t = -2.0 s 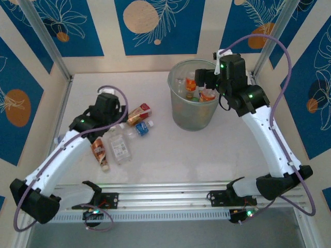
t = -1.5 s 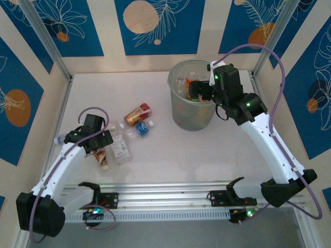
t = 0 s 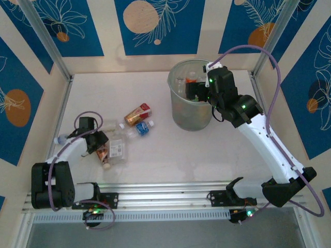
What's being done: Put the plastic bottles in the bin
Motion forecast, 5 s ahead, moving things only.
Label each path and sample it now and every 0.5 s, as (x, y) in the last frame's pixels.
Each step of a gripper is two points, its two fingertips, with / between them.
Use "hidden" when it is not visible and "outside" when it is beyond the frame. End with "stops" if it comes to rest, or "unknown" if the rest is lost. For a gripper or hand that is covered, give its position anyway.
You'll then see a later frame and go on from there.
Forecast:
brown coffee bottle: (101, 152) (100, 140) (106, 120) (142, 70) (174, 47) (194, 49) (209, 61) (209, 67) (205, 86) stops
robot's left gripper: (94, 147)/(103, 140) (93, 143)/(100, 137) (95, 113)/(104, 108) (136, 61)/(146, 60) (171, 35)/(180, 38) (193, 39)/(201, 44) (208, 50)/(215, 54) (209, 56)/(218, 60) (207, 55)/(218, 60) (200, 50)/(214, 55) (146, 37)/(170, 41)
robot's right gripper: (191, 85)/(214, 82) (191, 84)/(214, 82) (190, 84)/(213, 82) (198, 84)/(221, 83) (198, 84)/(222, 85) (203, 83)/(227, 85) (204, 84)/(228, 85) (208, 84)/(232, 86) (208, 85)/(233, 87) (208, 87)/(233, 89) (206, 88)/(230, 90)

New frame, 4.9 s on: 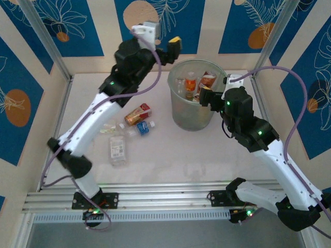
slim clear water bottle: (74, 138) (74, 138) (74, 138) (74, 138) (74, 138) (74, 138) (73, 138) (70, 129) (103, 99) (147, 68) (182, 57)
robot's left gripper: (153, 33)/(176, 38) (96, 94)/(118, 91) (81, 125)/(99, 115) (67, 145)/(76, 128) (65, 149)/(70, 133) (67, 145)/(71, 131) (68, 144)/(71, 135) (64, 133)/(66, 124) (97, 96)/(102, 89) (146, 61)/(153, 56) (185, 52)/(192, 50)
robot's right gripper: (206, 88)/(230, 90) (199, 89)/(223, 89) (194, 80)/(218, 80) (191, 84)/(213, 83) (190, 84)/(212, 83) (188, 85)/(211, 83) (187, 85)/(210, 84) (191, 83)/(214, 82) (192, 84)/(216, 83) (196, 84)/(219, 84) (205, 87)/(229, 88)

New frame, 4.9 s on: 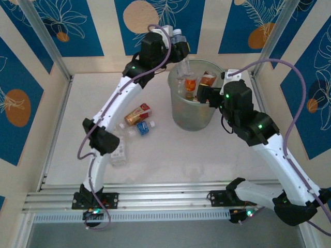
slim clear water bottle: (181, 55) (185, 64) (189, 73) (193, 82) stops
robot's left gripper: (179, 48)/(187, 46) (190, 63)/(197, 63) (190, 73)/(201, 73) (184, 71)/(198, 72) (163, 62)/(180, 64) (116, 88)/(137, 87) (92, 126)/(108, 114) (95, 130)/(106, 116) (97, 131)/(108, 117) (100, 131)/(110, 117) (104, 124)/(112, 112)
robot's right gripper: (203, 86)/(227, 87) (205, 86)/(229, 87) (204, 87)/(228, 88) (203, 87)/(227, 88) (201, 88)/(224, 88) (197, 87)/(220, 87) (193, 90)/(216, 89) (193, 91)/(216, 90) stops

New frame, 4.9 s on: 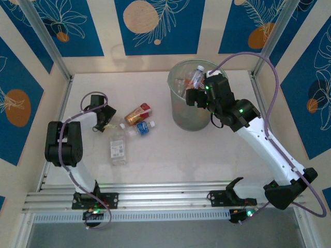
brown coffee bottle: (205, 86) (205, 86) (205, 86) (205, 86) (205, 86) (205, 86) (205, 86) (205, 86) (205, 86) (206, 91) (206, 93)
clear bottle with green neck band: (105, 126) (106, 123) (106, 120) (106, 113) (105, 102) (122, 81) (158, 61) (181, 59) (189, 67) (188, 75) (187, 76)
robot's left gripper: (104, 125)/(112, 113) (105, 119)/(112, 107) (106, 121)/(115, 110) (105, 117)/(112, 110) (98, 102)/(106, 96) (119, 80)/(128, 75) (156, 55)/(166, 53) (187, 55)/(196, 59) (190, 63)/(198, 68) (186, 64)/(198, 73) (185, 63)/(198, 71)
robot's right gripper: (191, 93)/(214, 92) (191, 92)/(213, 91) (194, 91)/(217, 91) (196, 91)/(219, 91) (196, 89)/(219, 90) (194, 89)/(217, 89) (197, 91)/(220, 93) (204, 90)/(227, 93) stops

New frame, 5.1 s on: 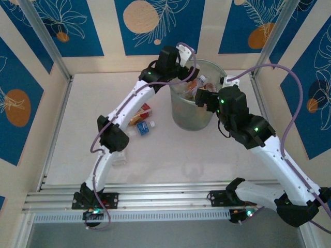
bottle with blue label: (140, 129) (140, 129) (140, 129) (140, 129) (140, 129) (140, 129) (143, 130) (145, 132) (143, 120) (146, 96) (172, 72)
robot's left gripper: (184, 62)/(197, 70) (153, 49)/(175, 56) (122, 94)/(143, 99) (115, 122)/(134, 127) (126, 126)/(140, 133) (131, 128)/(143, 134) (135, 129)/(147, 135) (136, 132)/(146, 137) (137, 128)/(146, 132) (133, 104)/(143, 107) (166, 70)/(175, 74)

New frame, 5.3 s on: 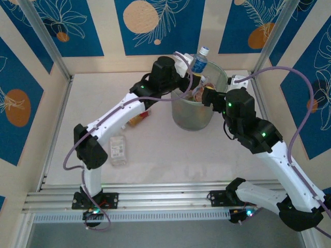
bottle with blue label: (197, 69) (204, 75) (199, 80) (194, 89) stops
square clear bottle with white label: (118, 147) (118, 147) (118, 147) (118, 147) (118, 147) (118, 147) (118, 147) (118, 147) (121, 146) (124, 145) (130, 143)
robot's left gripper: (192, 71)/(200, 77) (197, 77)/(206, 84) (190, 80)/(200, 88) (189, 78)/(201, 87) (188, 80)/(199, 87) (170, 76)/(186, 83) (111, 97)/(131, 97) (95, 135)/(114, 128) (107, 149)/(123, 141) (116, 147)/(130, 139) (117, 145)/(131, 137)
robot's right gripper: (210, 88)/(234, 91) (213, 88)/(237, 92) (213, 89)/(237, 92) (211, 89)/(235, 92) (210, 89)/(234, 92) (209, 89)/(233, 92) (205, 90)/(228, 92) (167, 104)/(189, 100) (153, 124)/(173, 118) (154, 124)/(174, 120) (149, 130)/(168, 125)

